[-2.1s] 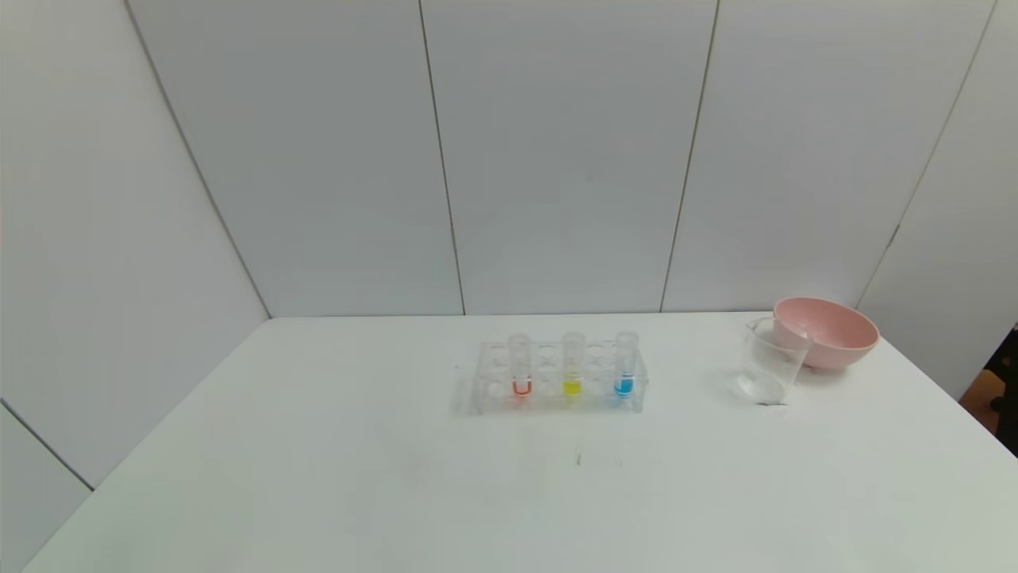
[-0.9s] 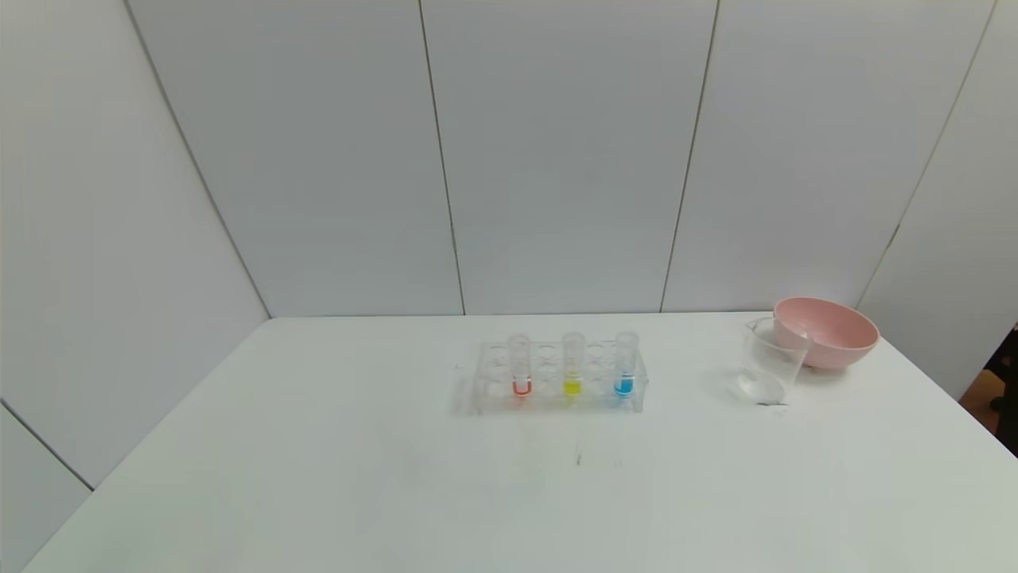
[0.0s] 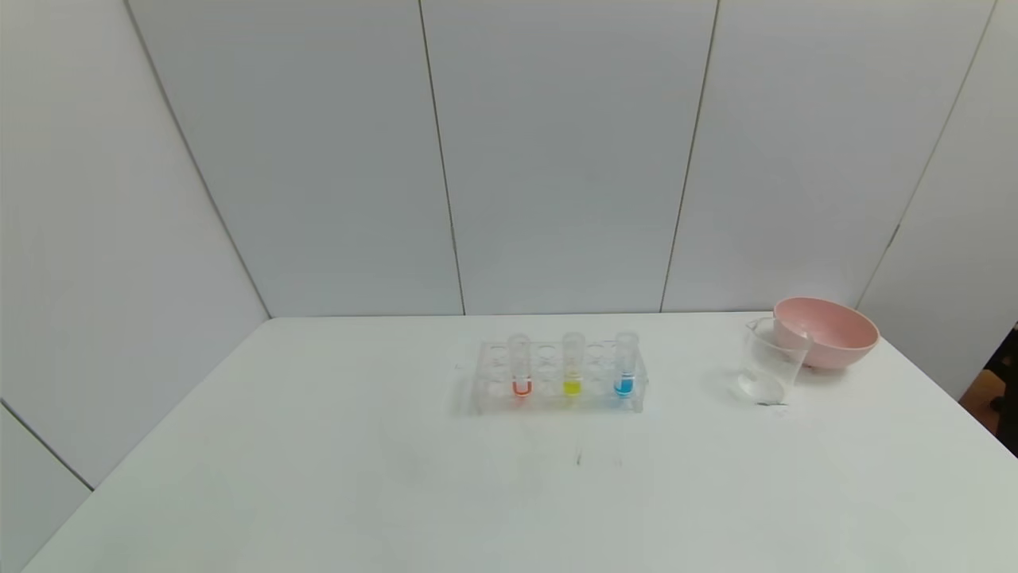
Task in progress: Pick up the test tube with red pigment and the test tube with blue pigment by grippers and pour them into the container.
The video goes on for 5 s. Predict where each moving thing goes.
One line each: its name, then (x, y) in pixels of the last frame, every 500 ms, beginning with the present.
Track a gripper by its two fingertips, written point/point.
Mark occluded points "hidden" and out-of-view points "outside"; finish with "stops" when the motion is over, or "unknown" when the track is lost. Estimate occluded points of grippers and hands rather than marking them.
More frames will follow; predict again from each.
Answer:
robot's right gripper: outside outside outside (969, 409)/outside (766, 401)/(853, 391) (616, 419)/(700, 400) (527, 405)/(610, 382) (484, 378)/(560, 361) (484, 360)/(552, 348) (481, 354)/(546, 343) (501, 350)/(530, 345)

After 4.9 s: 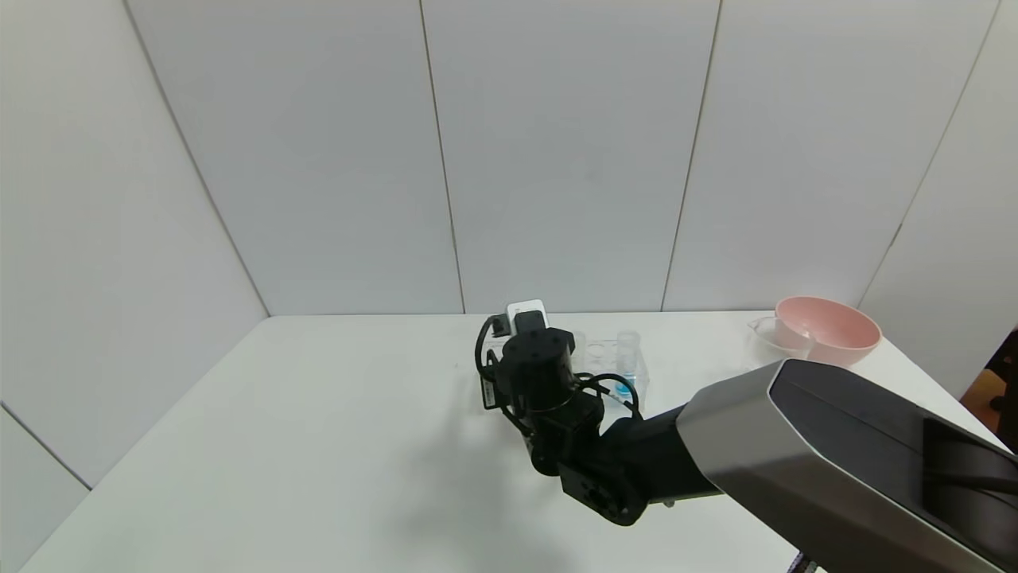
test tube with red pigment: hidden hidden hidden hidden hidden (579, 369) (690, 362) (814, 346) (860, 326) (862, 305) (861, 308)
robot's right gripper: (495, 351)/(533, 344) (507, 349)/(525, 346) (504, 325)/(522, 322) (505, 298)/(525, 295) (508, 298)/(528, 295) (537, 340)/(556, 332) (684, 348)/(699, 340) (821, 325)/(833, 317) (884, 308)/(895, 301) (860, 286)/(870, 279) (842, 295)/(850, 285)

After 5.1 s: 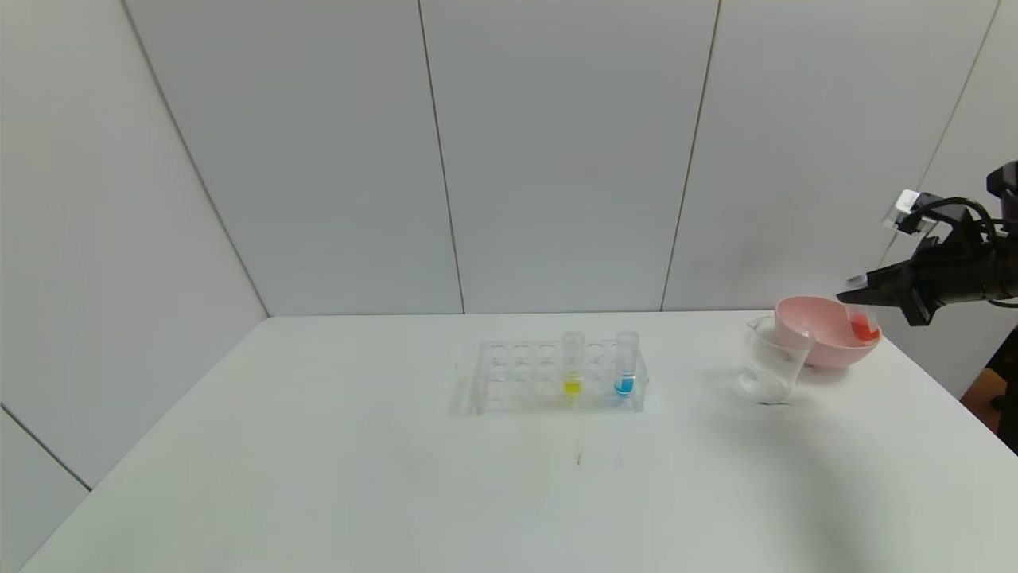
test tube with red pigment: (861, 309) (859, 306) (856, 310) (852, 315) (849, 320) (846, 320) (843, 319) (841, 316) (840, 312) stops
robot's right gripper: (842, 296)/(850, 285) (835, 297)/(840, 284) (819, 307)/(822, 292) (821, 315)/(821, 299) (826, 323)/(826, 307) (825, 325)/(824, 309) (821, 324)/(820, 307) (818, 322)/(818, 306) (818, 317)/(817, 300) (821, 308)/(819, 292) (823, 307)/(821, 290)

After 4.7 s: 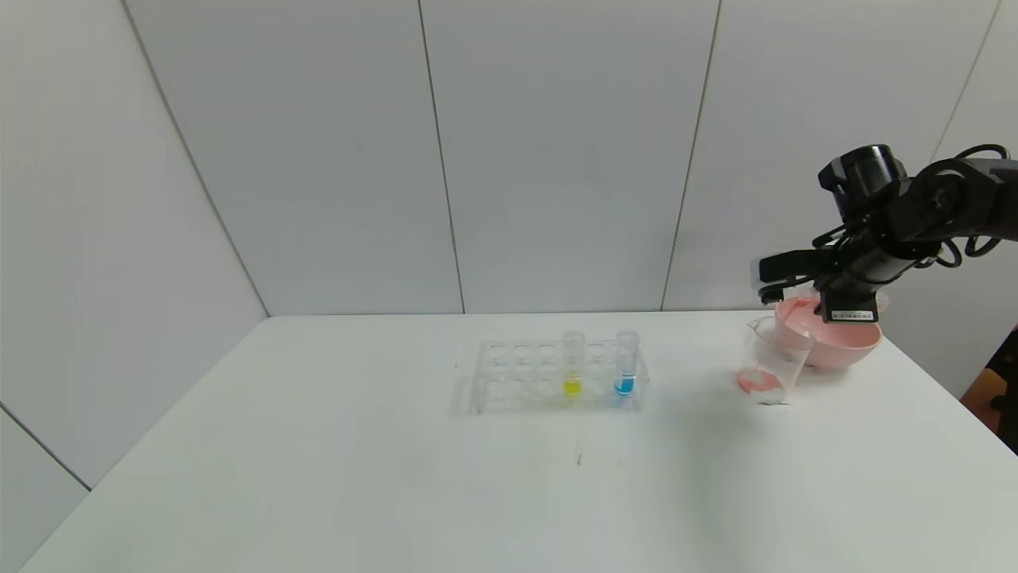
test tube with red pigment: (840, 306) (840, 304) (848, 298) (856, 294) (859, 296) (854, 293) (854, 288) (838, 285) (865, 257) (890, 260) (898, 307)
robot's right gripper: (819, 308)/(818, 291) (821, 308)/(818, 291) (828, 304)/(824, 287) (837, 299)/(831, 282) (840, 304)/(834, 286) (835, 301)/(829, 283) (821, 291)/(824, 274) (814, 266)/(822, 257) (856, 216)/(866, 214) (897, 241)/(913, 241) (908, 287)/(926, 285)

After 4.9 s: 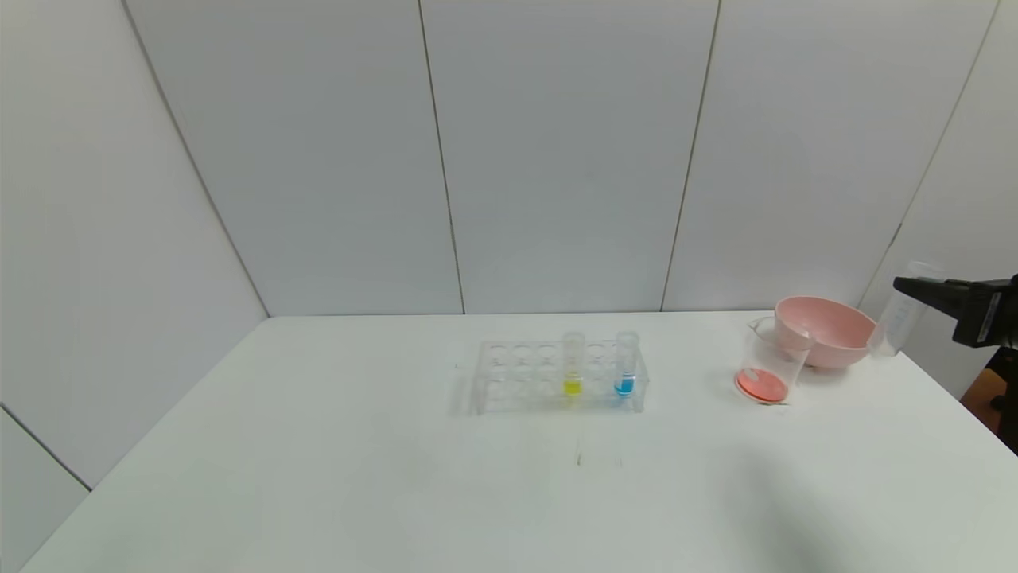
test tube with red pigment: (903, 310) (883, 299) (862, 288) (846, 283) (838, 298) (827, 321) (821, 333) (821, 333) (821, 333) hidden (821, 333)
robot's right gripper: (905, 284)/(922, 283) (902, 272)/(920, 270) (863, 250)/(879, 249) (845, 266)/(860, 265) (840, 270)/(859, 270) (830, 268)/(873, 267) (848, 283)/(903, 286) (859, 333)/(919, 332) (784, 364)/(861, 360) (675, 354)/(757, 351) (615, 365)/(692, 362)

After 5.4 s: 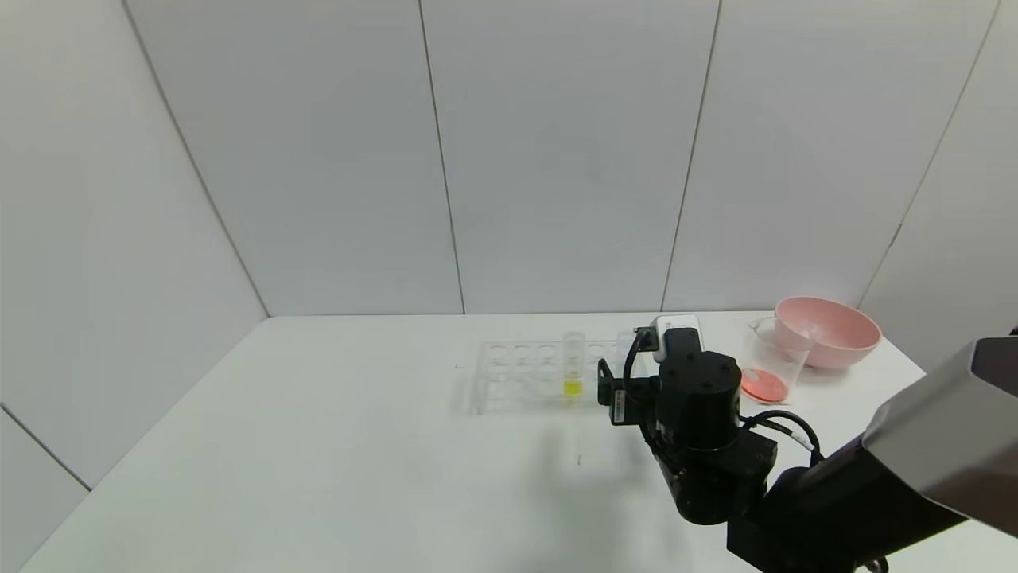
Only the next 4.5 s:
test tube with blue pigment: (625, 366) hidden hidden hidden hidden hidden hidden (695, 337) (810, 354) (907, 359)
robot's right gripper: (608, 362)/(681, 360) (600, 347)/(667, 346) (600, 342)/(666, 341) (619, 345)/(647, 344) (627, 335)/(645, 335) (636, 296)/(656, 295) (641, 291)/(661, 290) (654, 322)/(673, 316) (755, 359)/(769, 351) (905, 346)/(915, 337)

